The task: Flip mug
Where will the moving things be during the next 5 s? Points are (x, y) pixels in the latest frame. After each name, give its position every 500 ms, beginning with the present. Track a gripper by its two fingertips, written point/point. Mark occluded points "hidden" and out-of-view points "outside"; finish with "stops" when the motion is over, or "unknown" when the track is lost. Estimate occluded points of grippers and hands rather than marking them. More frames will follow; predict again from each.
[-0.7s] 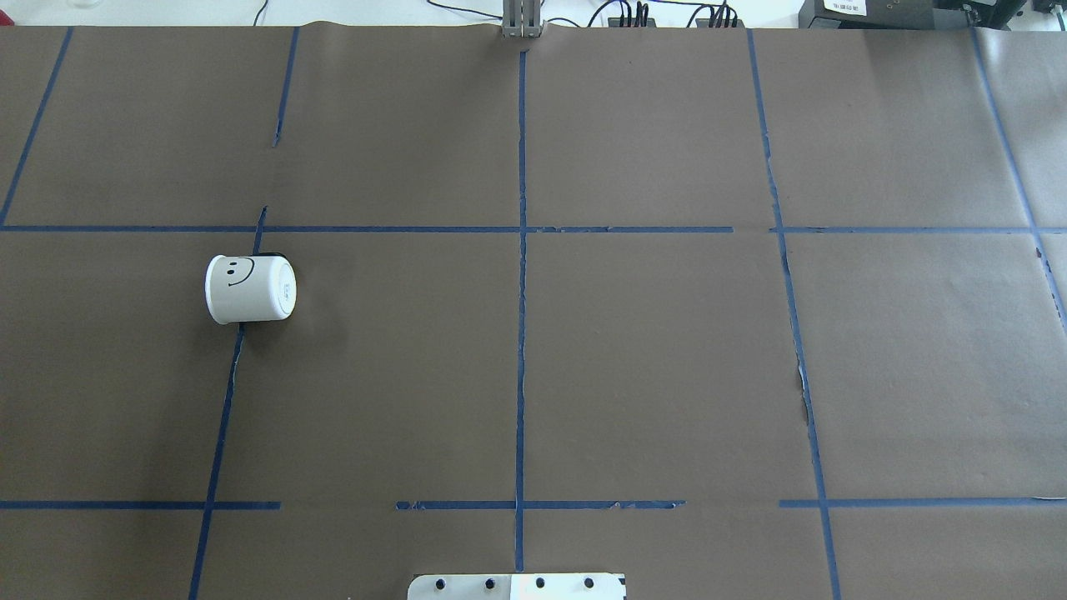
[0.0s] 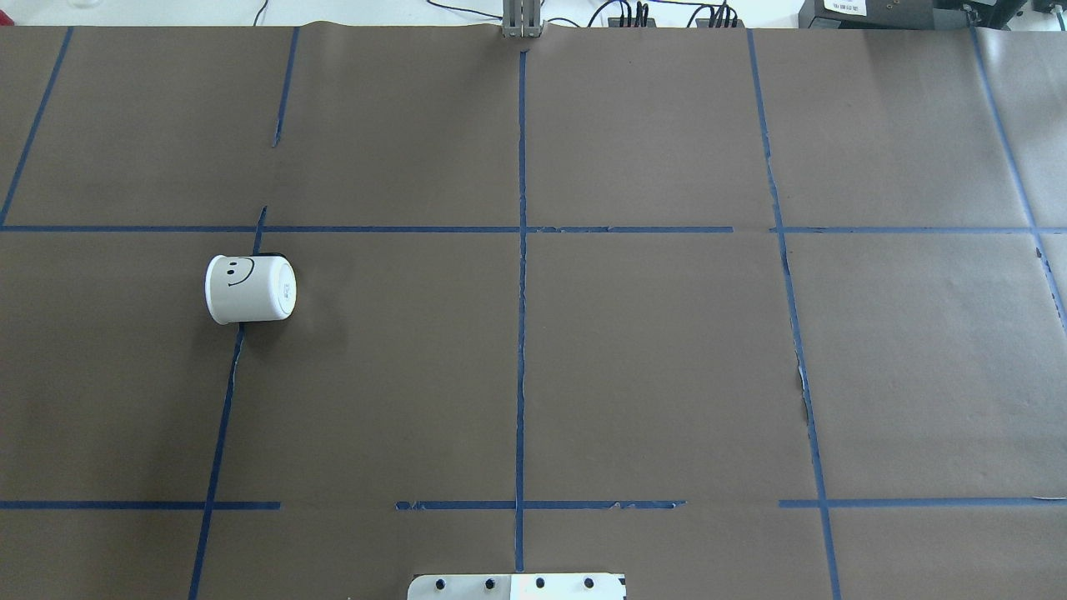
white smiley mug: (250, 288) (250, 288) (250, 288) (250, 288) (250, 288) (253, 292) (278, 256) (312, 222) (376, 226) (457, 247) (491, 276)
robot's left gripper: outside outside (61, 238)/(119, 238) (158, 269)/(195, 258) (206, 295)/(225, 283) (249, 296)/(257, 282) (284, 250)/(284, 247) (303, 190)/(303, 188) (396, 198)/(398, 196) (483, 224)/(485, 222) (525, 267)/(528, 266)

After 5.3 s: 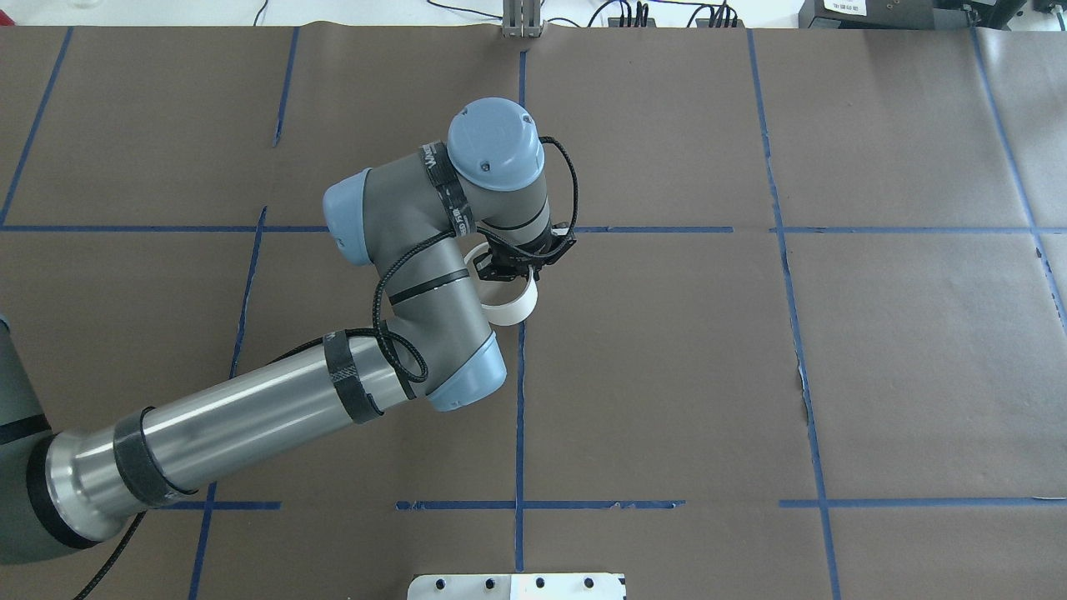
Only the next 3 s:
robot's left gripper: (527, 280)/(530, 279) (515, 294)/(542, 284) (414, 248)/(483, 240) (141, 157)/(212, 176) outside outside outside

